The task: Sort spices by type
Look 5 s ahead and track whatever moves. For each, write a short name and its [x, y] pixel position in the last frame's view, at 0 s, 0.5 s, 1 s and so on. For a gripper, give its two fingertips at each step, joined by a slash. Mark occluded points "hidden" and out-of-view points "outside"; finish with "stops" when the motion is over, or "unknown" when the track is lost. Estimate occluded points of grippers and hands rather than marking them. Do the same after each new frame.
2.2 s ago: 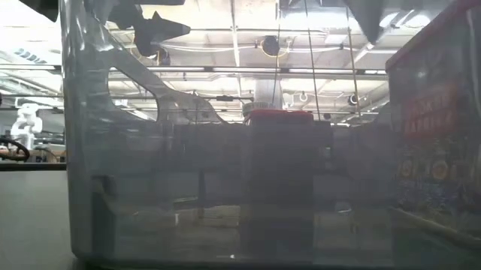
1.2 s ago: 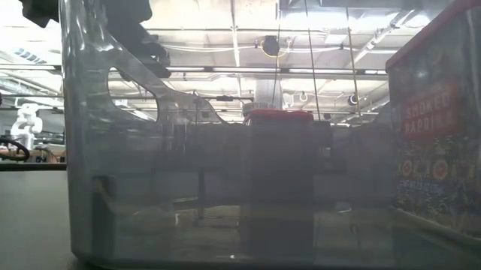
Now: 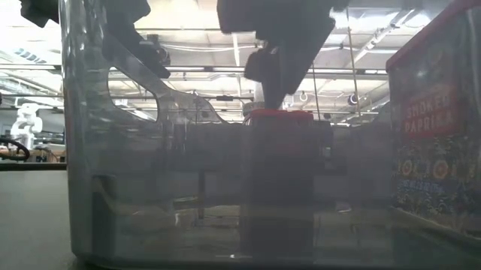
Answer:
smoked paprika tin with red lid: [280, 161] [277, 162] [277, 162] [277, 162] [277, 162] [277, 162] [277, 162] [278, 162] [267, 140] [257, 87] [253, 22]
right gripper: [265, 94]/[274, 113] [259, 113]/[265, 117] [259, 110]/[267, 112] [238, 60]/[240, 100] [243, 81]/[250, 111] [249, 103]/[259, 121] [259, 123]/[276, 134] [267, 131]/[292, 144] [259, 109]/[277, 123] outside outside

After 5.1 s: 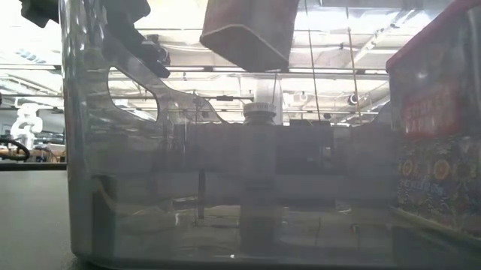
smoked paprika tin with red lid: [252, 9] [282, 30] [312, 51] [330, 71] [330, 89] [329, 108] [329, 119] [329, 119] [329, 119] [353, 119] [397, 121]
right gripper: outside outside outside [258, 43]/[363, 21] [258, 32]/[370, 19] [258, 21]/[376, 17] [251, 23]/[383, 17] [234, 43]/[392, 21] [217, 63]/[400, 26] [243, 74]/[318, 51] [278, 78]/[289, 78]

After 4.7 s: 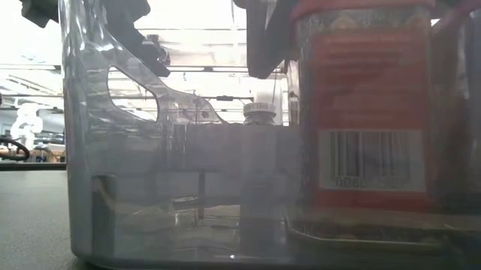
smoked paprika tin with red lid: [365, 120] [397, 121] stops
right gripper: [257, 77]/[277, 64] [278, 78]/[289, 78] outside outside outside outside outside outside outside outside outside

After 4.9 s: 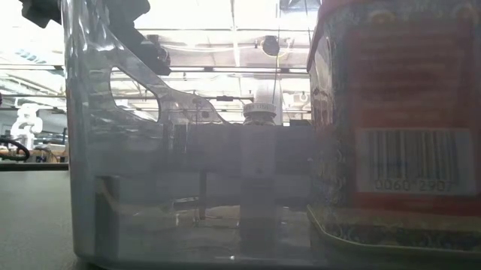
smoked paprika tin with red lid: [398, 121] [398, 121] [398, 121] [398, 121] [398, 121] [398, 122] [398, 122] [398, 123] [425, 125] [445, 126] [445, 126]
smoked paprika tin with red lid: hidden hidden hidden hidden hidden [215, 15] [227, 44] [238, 73] [262, 100] [273, 118] [261, 124]
clear plastic bin: [276, 135] [276, 135] [276, 135] [276, 135] [276, 135] [276, 135] [277, 135] [278, 135] [283, 135] [287, 135] [287, 135]
left gripper: [169, 73]/[162, 62] [169, 73]/[162, 62] [169, 73]/[162, 62] [169, 73]/[163, 62] [170, 73]/[163, 62] [170, 73]/[163, 62] [170, 73]/[163, 62] [170, 73]/[163, 62] [151, 74]/[167, 67] [136, 74]/[170, 70] [136, 74]/[170, 70]
right gripper: outside outside outside outside outside outside outside [214, 30]/[293, 75] [208, 30]/[319, 56] [200, 32]/[335, 40] [194, 36]/[327, 35]

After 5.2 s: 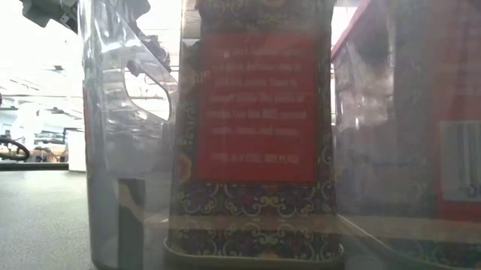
smoked paprika tin with red lid: [256, 126] [256, 126] [256, 126] [286, 127] stops
spice jar with red cap: hidden hidden hidden hidden hidden hidden hidden hidden hidden [2, 140] [115, 84]
left gripper: [136, 74]/[170, 70] [136, 74]/[170, 70] [136, 74]/[170, 70] [136, 74]/[169, 69] [138, 69]/[165, 60] [101, 30]/[123, 9] outside outside outside [0, 120]/[6, 109] [103, 73]/[126, 66]
right gripper: [192, 38]/[323, 34] [192, 38]/[323, 34] [176, 48]/[349, 11] [164, 38]/[204, 30] outside outside outside outside outside outside outside

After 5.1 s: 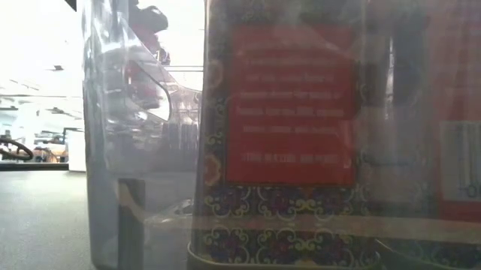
spice jar with red cap: [143, 70] [188, 54] hidden hidden hidden hidden hidden hidden hidden hidden hidden
left gripper: [129, 62]/[156, 56] [197, 54]/[229, 45] [307, 71]/[338, 64] [348, 81]/[383, 76] [284, 73]/[306, 64] [221, 64]/[229, 52] [192, 67]/[194, 51] [214, 86]/[222, 67] [237, 98]/[245, 79] stops

